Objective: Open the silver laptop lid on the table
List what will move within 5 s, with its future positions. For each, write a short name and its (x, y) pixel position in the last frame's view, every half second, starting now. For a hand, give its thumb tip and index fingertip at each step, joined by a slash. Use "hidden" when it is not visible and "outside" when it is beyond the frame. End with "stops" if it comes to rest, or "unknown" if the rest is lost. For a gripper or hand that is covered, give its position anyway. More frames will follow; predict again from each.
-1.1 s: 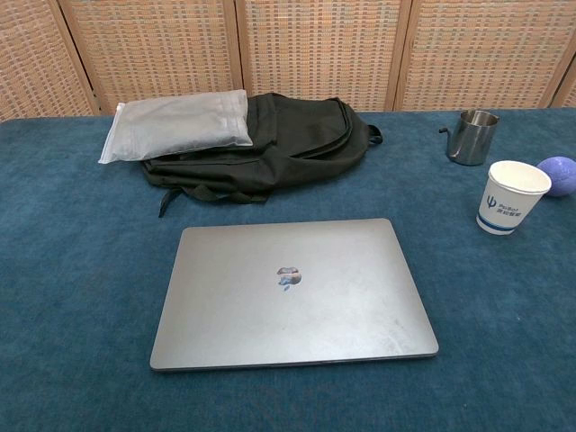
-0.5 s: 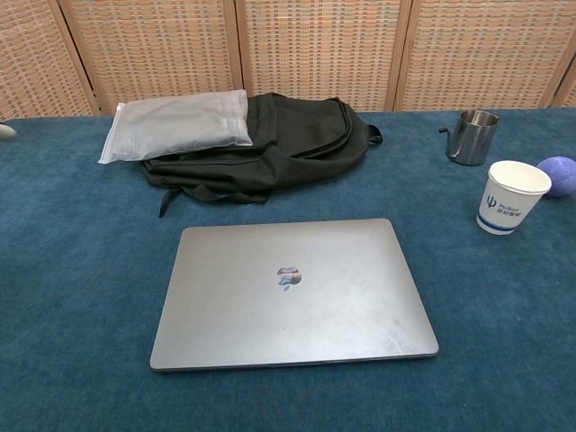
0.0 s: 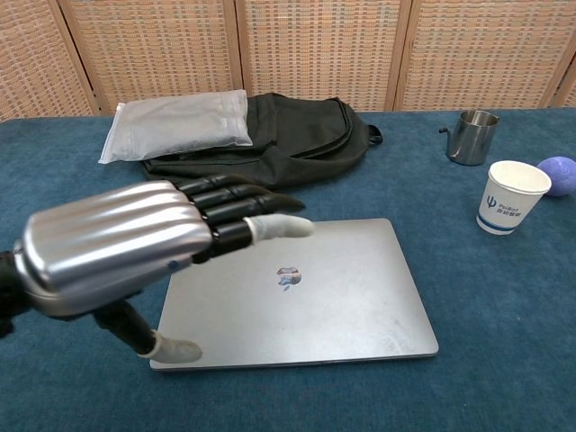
silver laptop: (292, 295) (292, 295) (292, 295) (292, 295) (292, 292) (293, 284) (298, 252) (294, 241) (289, 239) (281, 233) (280, 229)
left robot hand: (199, 353)/(312, 229) (248, 369)/(351, 262) (288, 369)/(379, 265) (295, 374)/(383, 273) (299, 366)/(380, 273) (300, 350)/(375, 265) (303, 274)/(364, 210) (286, 219)/(330, 154) (277, 203)/(320, 140) (263, 179)/(305, 119) (259, 170)/(301, 110)
right robot hand: outside outside outside outside outside outside outside outside (574, 203)/(564, 169) (505, 252)/(437, 239) (433, 278)/(376, 270)

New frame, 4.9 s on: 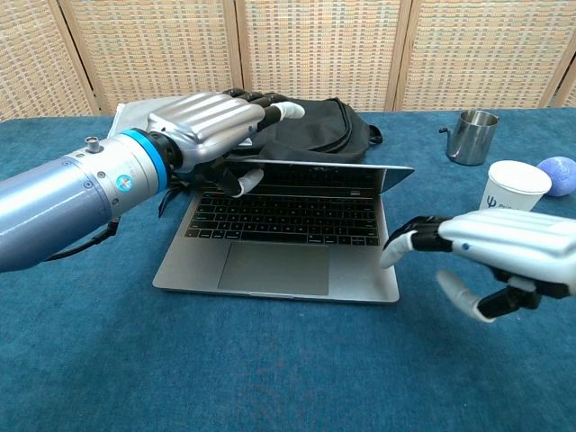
silver laptop: (281, 230) (277, 224) (277, 223) (277, 210) (278, 194) (279, 187) (279, 184) stops
left robot hand: (261, 172)/(303, 112) (252, 161)/(292, 101) (256, 160)/(296, 100) (240, 135)/(278, 75) (216, 109)/(247, 54) (207, 99)/(235, 46) (200, 87)/(226, 36) (191, 89)/(215, 42) (188, 90)/(212, 42) (180, 82)/(204, 33) (165, 69)/(190, 13)
right robot hand: (441, 274)/(383, 265) (399, 297)/(349, 292) (382, 306)/(337, 301) (385, 310)/(339, 306) (387, 309)/(342, 305) (395, 300)/(351, 297) (400, 296)/(356, 294) (406, 293)/(362, 292) (413, 291)/(368, 290) (415, 288)/(369, 286) (413, 254)/(364, 250)

